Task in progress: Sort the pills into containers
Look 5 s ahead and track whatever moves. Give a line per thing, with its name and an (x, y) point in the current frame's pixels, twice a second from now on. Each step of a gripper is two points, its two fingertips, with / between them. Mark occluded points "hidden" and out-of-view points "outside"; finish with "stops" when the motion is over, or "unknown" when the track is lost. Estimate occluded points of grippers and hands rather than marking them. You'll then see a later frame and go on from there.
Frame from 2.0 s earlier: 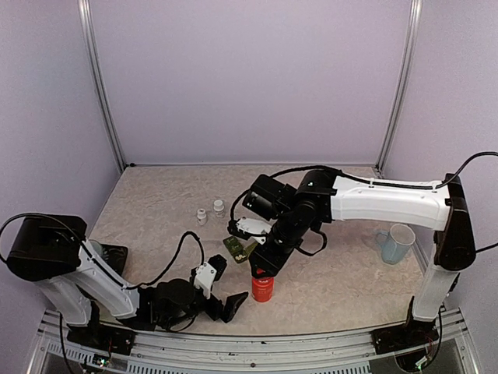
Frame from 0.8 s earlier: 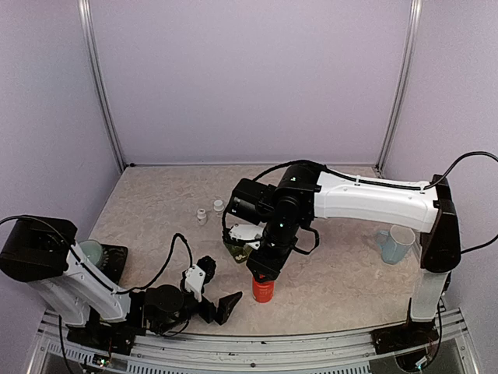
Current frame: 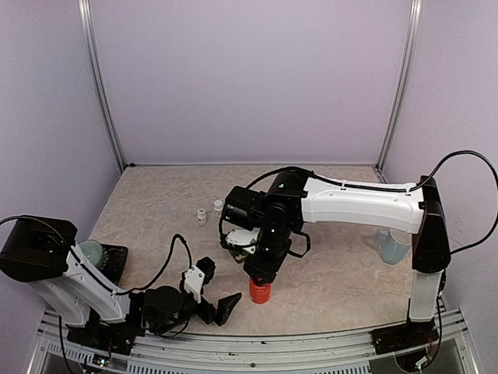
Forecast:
robot's left gripper: (214, 274)/(240, 295) (217, 267)/(247, 283) (213, 265)/(243, 279) (216, 266)/(246, 280) (215, 267)/(245, 280) (214, 269)/(243, 282) (211, 269)/(241, 282) (212, 267)/(242, 280) (207, 258)/(238, 267) stops
robot's right gripper: (258, 282)/(267, 267) (254, 278)/(263, 262) (254, 278)/(263, 263) (253, 278)/(263, 263) (253, 281)/(262, 265) (252, 283)/(262, 266) (250, 285)/(262, 264) (252, 283)/(267, 256) (270, 282)/(282, 252) (257, 279)/(267, 248) (257, 292)/(263, 262)

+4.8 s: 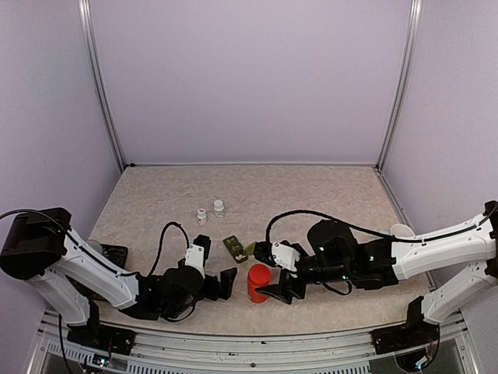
red pill bottle: (258, 284) (258, 284) (257, 285) (257, 285) (256, 284) (256, 284) (257, 281) (259, 277) (261, 272) stops
robot's left gripper: (205, 261)/(235, 269) (205, 262)/(235, 270) (206, 263)/(236, 271) (207, 263)/(236, 271) (207, 263)/(236, 271) (206, 264)/(236, 271) (206, 264)/(236, 271) (206, 264)/(236, 271) (208, 263)/(237, 270) (207, 263)/(237, 271) (217, 259)/(247, 271)
robot's right gripper: (256, 290)/(263, 259) (259, 289)/(265, 262) (258, 288)/(262, 264) (256, 286)/(261, 266) (255, 282)/(259, 266) (256, 282)/(260, 266) (256, 277)/(262, 263) (255, 272)/(264, 259) (257, 269)/(267, 257) (253, 273)/(270, 252) (272, 240)/(292, 223)

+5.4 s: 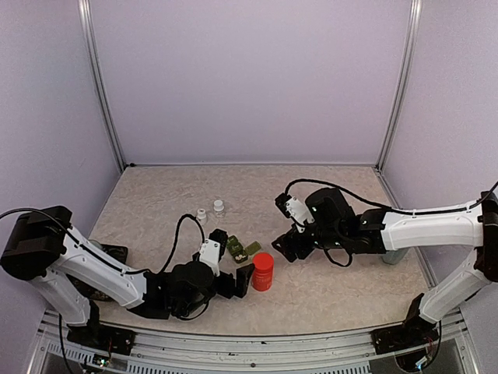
red pill bottle: (262, 272) (262, 272) (262, 278) (262, 280) (262, 280) (262, 280) (262, 280) (262, 280) (262, 275) (264, 267) (265, 259)
robot's left gripper: (222, 254)/(253, 266) (219, 255)/(250, 266) (219, 255)/(251, 265) (221, 253)/(252, 263) (206, 257)/(237, 266) (196, 256)/(226, 264) (192, 255)/(222, 261) (191, 254)/(221, 260) (202, 259)/(229, 274) (243, 263)/(258, 294) (258, 252)/(272, 283)
robot's right gripper: (274, 244)/(293, 227) (272, 254)/(291, 236) (270, 259)/(288, 240) (274, 263)/(292, 244) (284, 275)/(299, 251) (268, 296)/(279, 271) (255, 290)/(265, 267) (255, 286)/(262, 270) (254, 279)/(261, 263) (259, 257)/(265, 239) (260, 264)/(265, 245)

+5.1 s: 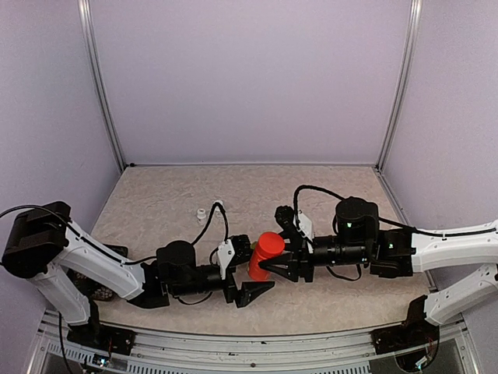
red pill bottle: (265, 256) (265, 256) (266, 258) (264, 265) (263, 276) (263, 287) (263, 284) (261, 276) (258, 269) (256, 263) (254, 255)
robot's left gripper: (260, 254)/(273, 283) (266, 257)/(273, 275) (267, 259)/(273, 277) (266, 265)/(270, 284) (265, 285)/(264, 306) (265, 288)/(263, 308) (265, 286)/(262, 306) (262, 277)/(264, 297) (254, 268)/(262, 286) (247, 260)/(260, 277) (247, 251)/(262, 268)
robot's right gripper: (260, 263)/(265, 245) (260, 264)/(265, 246) (261, 269)/(268, 241) (266, 274)/(269, 236) (276, 292)/(268, 255) (277, 290)/(270, 258) (274, 286)/(268, 258) (271, 278)/(269, 257) (265, 268)/(269, 249) (263, 261)/(271, 246) (263, 267)/(276, 241)

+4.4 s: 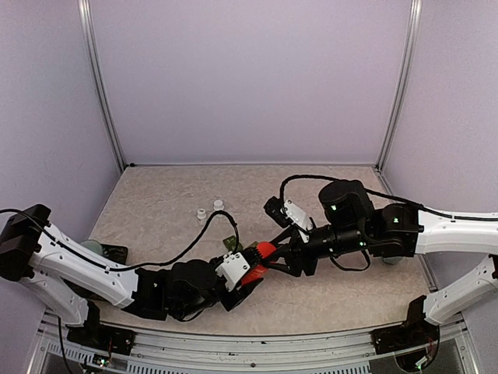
red pill bottle: (256, 263) (254, 256) (256, 271) (259, 297) (259, 299) (260, 300) (259, 299) (258, 294) (253, 272) (248, 256) (247, 250)
robot's left gripper: (248, 261)/(260, 278) (248, 253)/(262, 270) (254, 266)/(259, 288) (264, 300)/(259, 323) (264, 304)/(257, 326) (265, 304)/(258, 325) (265, 303)/(258, 325) (262, 294)/(259, 315) (250, 269)/(260, 289) (240, 256)/(256, 272) (242, 245)/(257, 263)
robot's right gripper: (263, 262)/(271, 247) (261, 269)/(275, 244) (288, 277)/(288, 234) (281, 305)/(264, 262) (279, 317)/(258, 276) (275, 315)/(256, 277) (271, 310)/(257, 279) (265, 300)/(256, 274) (255, 272)/(257, 249) (247, 255)/(257, 234) (261, 261)/(270, 222)

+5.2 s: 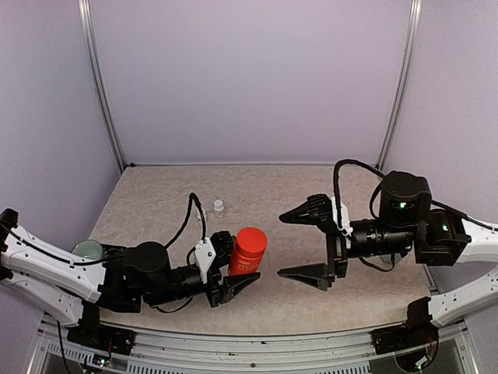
red pill bottle: (247, 254) (256, 285) (258, 287) (253, 280) (244, 265) (249, 271) (254, 275) (248, 266) (239, 253) (246, 267) (247, 274)
robot's left gripper: (247, 253)/(258, 273) (261, 282)/(263, 307) (262, 283)/(264, 307) (258, 278)/(261, 301) (249, 265)/(254, 289) (252, 269)/(257, 292) (258, 274)/(262, 297) (255, 269)/(259, 292) (243, 252)/(250, 273) (250, 267)/(255, 289) (253, 273)/(257, 295)
robot's right gripper: (279, 273)/(280, 220) (269, 308)/(255, 253) (267, 312)/(249, 258) (270, 314)/(253, 260) (277, 309)/(263, 253) (268, 303)/(260, 249) (255, 312)/(241, 258) (262, 308)/(250, 253) (275, 311)/(263, 255) (258, 294)/(255, 240) (246, 309)/(234, 253)

